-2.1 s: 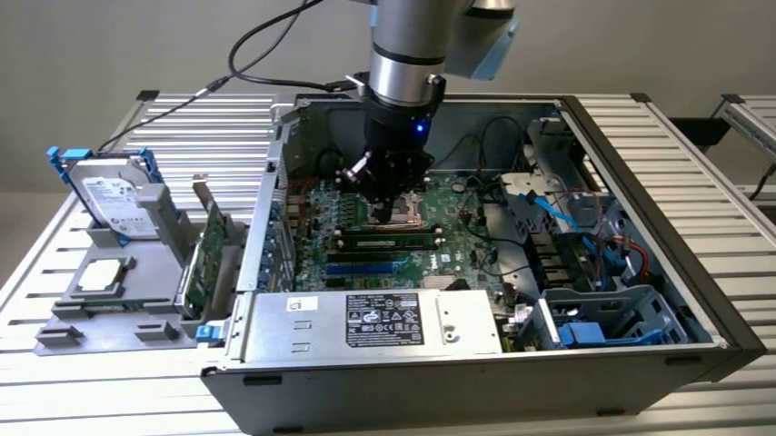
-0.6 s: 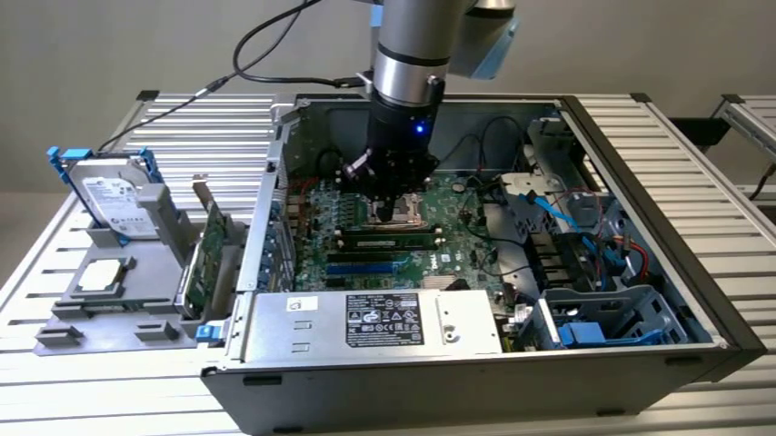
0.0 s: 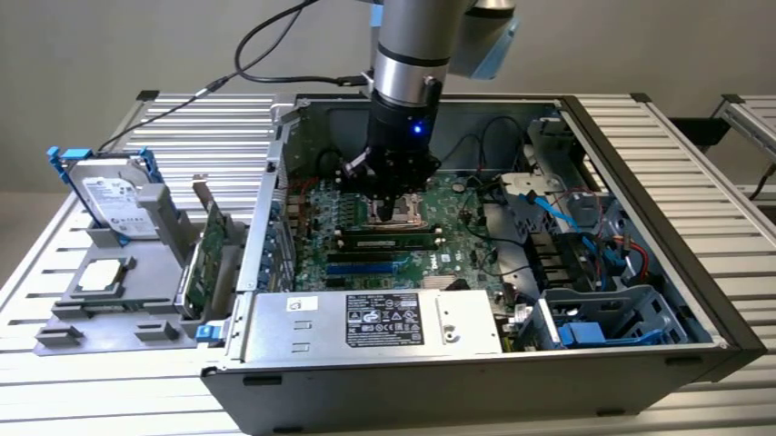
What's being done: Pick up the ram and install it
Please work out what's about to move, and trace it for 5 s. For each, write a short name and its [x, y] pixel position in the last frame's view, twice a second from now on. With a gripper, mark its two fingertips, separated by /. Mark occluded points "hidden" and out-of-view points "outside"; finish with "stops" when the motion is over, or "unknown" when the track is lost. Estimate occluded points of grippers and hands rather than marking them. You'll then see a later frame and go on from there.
gripper: [384, 216]/[383, 216] [384, 215]/[383, 216] [384, 215]/[384, 215] [389, 214]/[388, 214] [394, 213]/[393, 214] [395, 213]/[395, 213] [395, 213]/[394, 213] [395, 217]/[395, 217] [396, 224]/[396, 224] [395, 229]/[395, 229] [396, 233]/[395, 233]

